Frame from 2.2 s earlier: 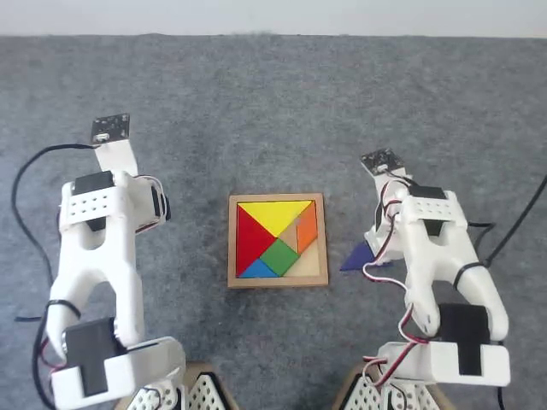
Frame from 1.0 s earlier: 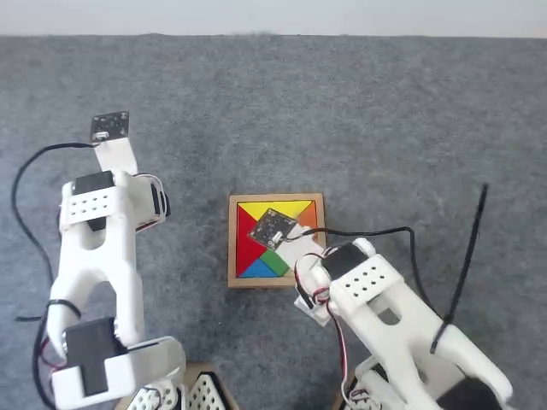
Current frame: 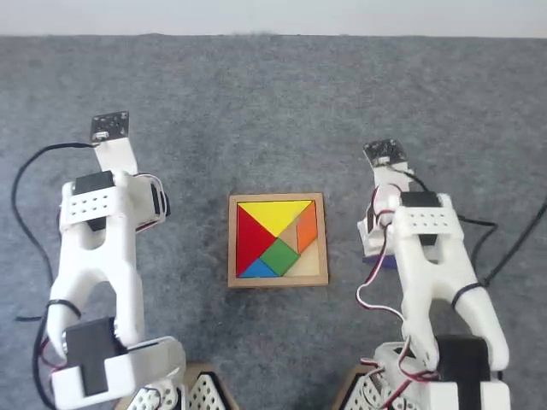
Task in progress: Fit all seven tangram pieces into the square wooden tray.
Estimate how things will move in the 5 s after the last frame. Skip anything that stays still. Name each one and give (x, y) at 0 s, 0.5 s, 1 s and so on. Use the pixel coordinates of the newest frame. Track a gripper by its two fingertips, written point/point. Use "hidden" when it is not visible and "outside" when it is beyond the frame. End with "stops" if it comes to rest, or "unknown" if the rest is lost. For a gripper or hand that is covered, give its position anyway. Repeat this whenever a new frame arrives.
purple triangle tangram piece: (388, 257) (391, 257) (391, 257) (391, 257) (390, 257) (376, 255) (345, 249) (313, 243) (302, 251) (291, 259) (286, 262)
right gripper: (384, 247)/(396, 243) (406, 251)/(418, 240) (399, 266)/(401, 242) (395, 268)/(397, 242) (392, 267)/(397, 243) (375, 262)/(385, 243) (338, 252)/(355, 243) (301, 241)/(326, 243) (296, 223)/(320, 228) (291, 206)/(314, 212) (287, 215)/(307, 218)

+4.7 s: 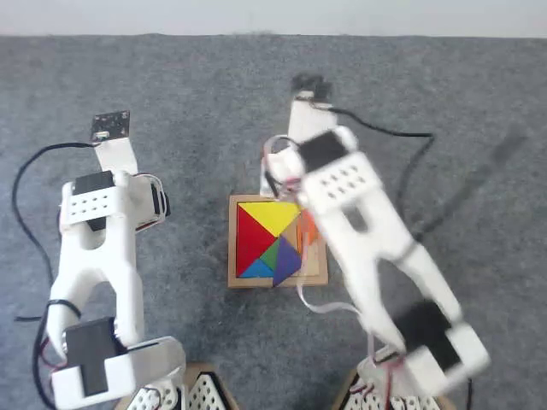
purple triangle tangram piece: (286, 262) (286, 262) (286, 262) hidden hidden hidden hidden hidden hidden hidden (305, 262)
left gripper: (132, 222)/(167, 214) (132, 222)/(167, 214) (132, 222)/(167, 214) (132, 222)/(167, 214) (132, 222)/(167, 214) (132, 222)/(167, 214) (132, 222)/(167, 214) (132, 222)/(167, 214) (134, 221)/(168, 213) (142, 216)/(177, 209) (149, 211)/(185, 205)
right gripper: (289, 199)/(312, 206) (287, 226)/(304, 226) (284, 253)/(296, 247) (284, 261)/(295, 254) (284, 265)/(294, 257) (285, 268)/(294, 261) (289, 269)/(299, 261) (294, 269)/(303, 261) (303, 268)/(313, 260) (334, 262)/(344, 256) (364, 257)/(376, 252)

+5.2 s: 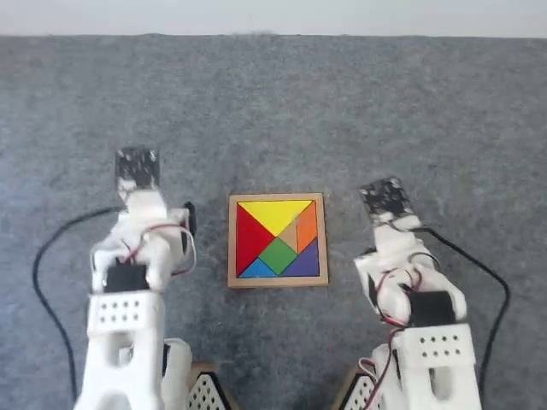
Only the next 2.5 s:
left gripper: (152, 208)/(189, 203) (161, 226)/(198, 224) (162, 252)/(199, 251) (163, 259)/(200, 259) stops
right gripper: (376, 255)/(388, 250) (402, 273)/(413, 272) (403, 269)/(415, 268) stops

